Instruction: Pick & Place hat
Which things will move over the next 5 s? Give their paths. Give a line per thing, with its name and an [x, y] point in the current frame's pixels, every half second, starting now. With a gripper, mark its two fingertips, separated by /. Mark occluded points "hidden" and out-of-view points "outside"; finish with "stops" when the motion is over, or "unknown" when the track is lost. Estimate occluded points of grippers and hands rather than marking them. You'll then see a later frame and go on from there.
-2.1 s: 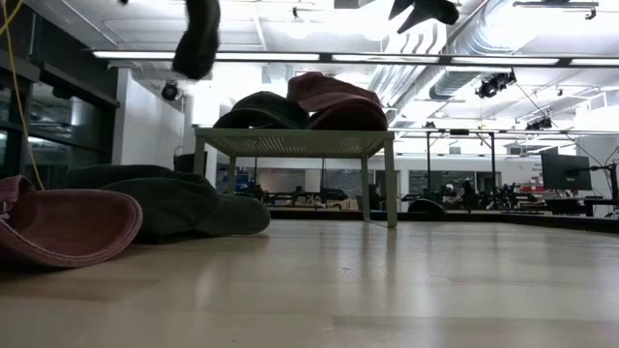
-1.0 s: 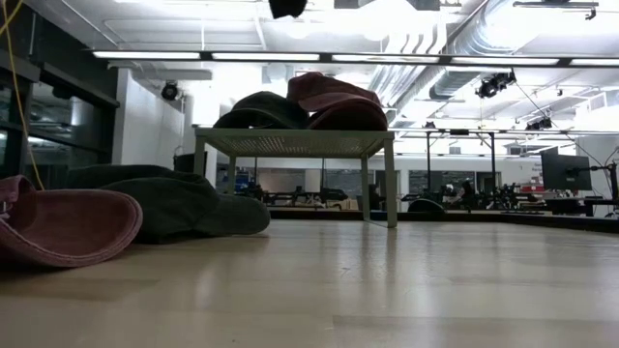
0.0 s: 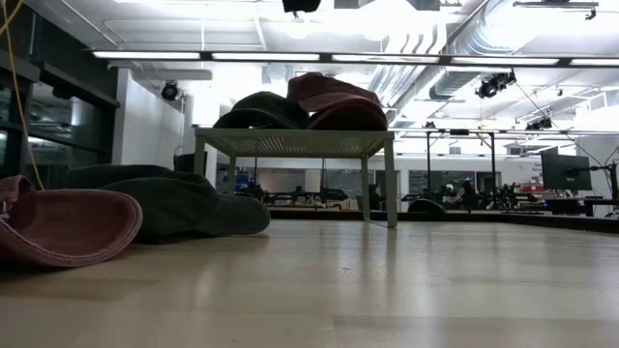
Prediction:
dark green cap: [302, 5] [306, 4] [299, 6] [321, 6] hidden [339, 6] [329, 7] [329, 13] stops

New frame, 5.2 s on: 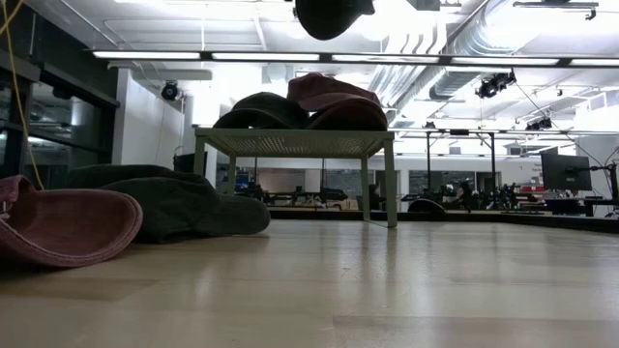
dark green cap: [331, 15] [326, 17] [304, 18] [264, 30] [255, 58] [259, 78] [261, 88] [263, 97] stops
robot's left gripper: outside outside outside [258, 7]/[258, 7] [256, 44]/[256, 44] [254, 59]/[254, 59] [260, 79]/[260, 79] [266, 89]/[267, 89] [257, 81]/[270, 77] [250, 63]/[263, 58] [241, 47]/[253, 41]
robot's right gripper: outside outside outside outside outside outside outside outside outside [399, 51]/[413, 61] [419, 72]/[432, 80]

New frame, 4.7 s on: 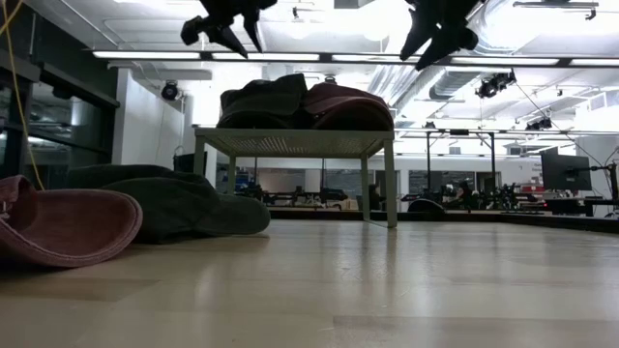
maroon cap: [60, 223] [60, 223] [60, 223] [60, 223] [60, 223] [60, 223] [60, 223] [60, 223] [60, 223] [61, 224] [55, 194]
robot's left gripper: [248, 55]/[261, 50] [236, 43]/[249, 37] [238, 23]/[250, 15] [224, 9]/outside outside outside outside outside outside outside outside
robot's right gripper: [402, 60]/[415, 70] [429, 75]/[439, 82] [429, 64]/[434, 72] [430, 35]/[440, 51] [441, 0]/[454, 28] outside/[470, 29] outside/[465, 25] outside/[469, 17] outside/[470, 16] outside/[469, 15] outside/[469, 13]

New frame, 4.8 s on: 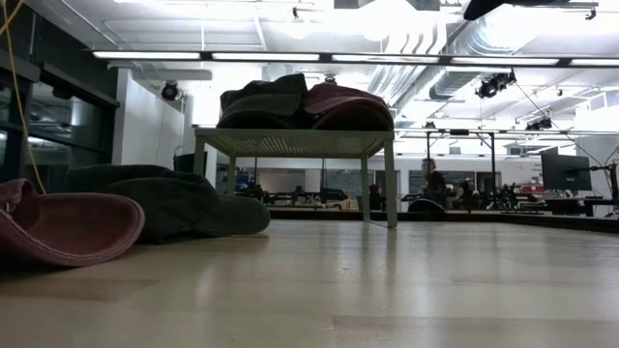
maroon cap: [63, 225] [44, 146] [143, 5] hidden hidden hidden hidden hidden hidden hidden [471, 35]
robot's right gripper: outside/[469, 15] outside/[466, 7] outside outside outside outside outside outside outside outside outside

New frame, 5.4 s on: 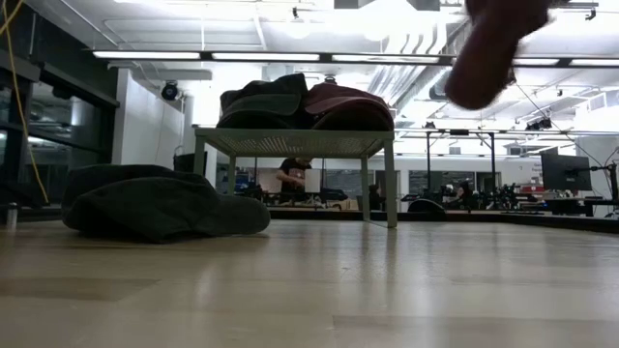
maroon cap: [498, 41] [469, 44] [467, 36] [466, 21] [447, 25] [438, 26] [435, 24] [436, 25] [433, 28] [423, 23] [412, 16]

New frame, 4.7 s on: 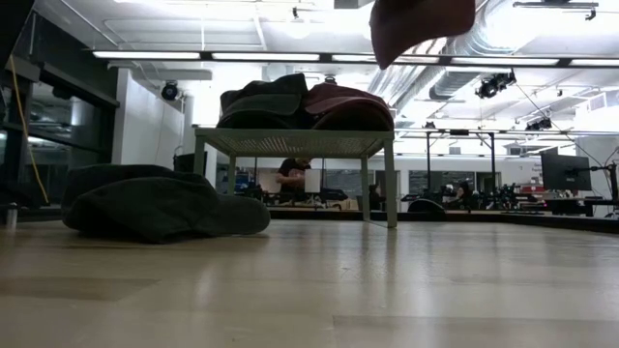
maroon cap: [419, 21] [412, 14] [402, 9] [395, 7] [393, 9] [389, 13] [382, 19] [372, 20] [362, 21] [354, 21] [353, 21]

